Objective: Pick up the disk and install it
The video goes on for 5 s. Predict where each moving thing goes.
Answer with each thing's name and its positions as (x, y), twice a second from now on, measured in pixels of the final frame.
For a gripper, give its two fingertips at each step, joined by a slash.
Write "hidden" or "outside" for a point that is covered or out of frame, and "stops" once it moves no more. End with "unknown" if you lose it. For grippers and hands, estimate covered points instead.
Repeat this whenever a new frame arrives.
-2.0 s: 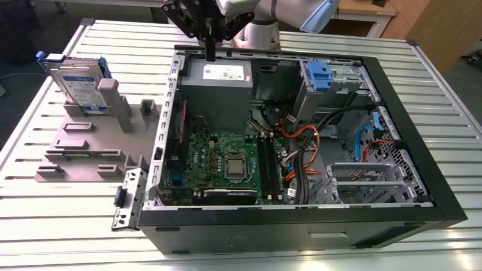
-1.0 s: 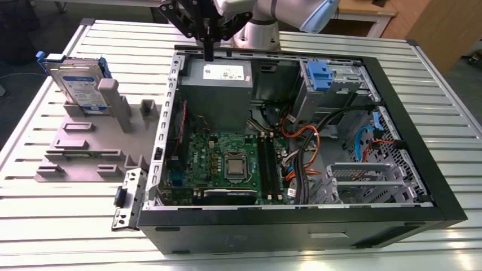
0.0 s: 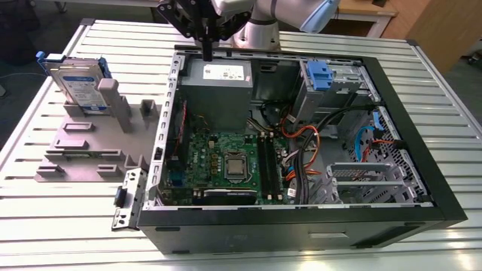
gripper: (209, 59)/(209, 59) (208, 59)/(208, 59) (207, 59)/(207, 59) (207, 59)/(206, 59) (206, 59)/(205, 59) (204, 59)/(204, 59) (203, 60)/(202, 60) (200, 60)/(199, 60) stops

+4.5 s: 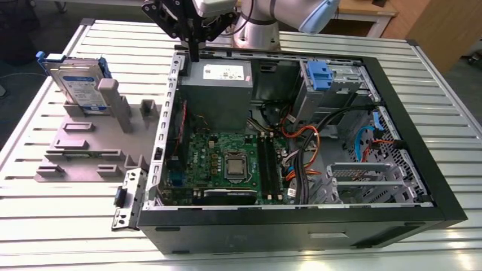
gripper: (197, 60)/(196, 60) (196, 60)/(196, 60) (194, 60)/(194, 60) (192, 60)/(191, 60) (191, 60)/(191, 59) (190, 59)/(190, 59) (188, 59)/(188, 59) (186, 59)/(186, 59) (184, 59)/(183, 59) (182, 59)/(181, 59) (180, 59)/(179, 59)

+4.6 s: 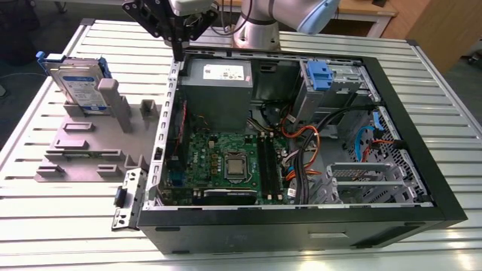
gripper: (181, 59)/(181, 59) (179, 59)/(179, 59) (177, 59)/(177, 59) (175, 59)/(175, 59) (173, 59)/(173, 59) (172, 59)/(171, 59) (171, 59)/(171, 59) (171, 59)/(171, 59) (170, 59)/(169, 59) (166, 59)/(166, 59) (163, 59)/(163, 58)

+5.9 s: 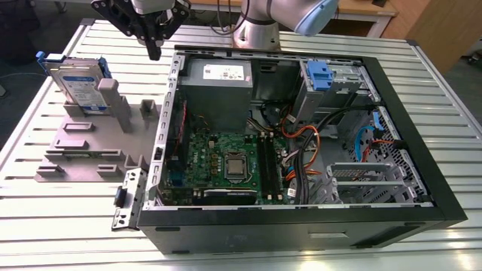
gripper: (157, 58)/(157, 58) (153, 58)/(153, 58) (153, 58)/(152, 58) (152, 58)/(152, 58) (150, 58)/(150, 58) (147, 58)/(147, 58) (144, 58)/(144, 58) (140, 58)/(140, 58) stops

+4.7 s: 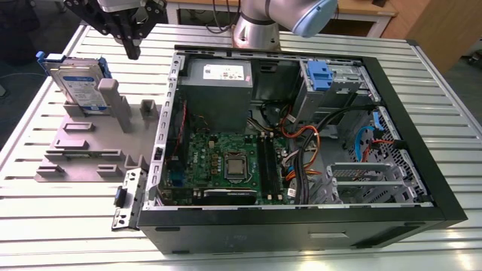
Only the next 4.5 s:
gripper: (137, 57)/(136, 57) (136, 57)/(136, 57) (134, 57)/(134, 57) (131, 57)/(131, 57) (128, 57)/(128, 57) (125, 57)/(125, 57) (123, 57)/(122, 57) stops

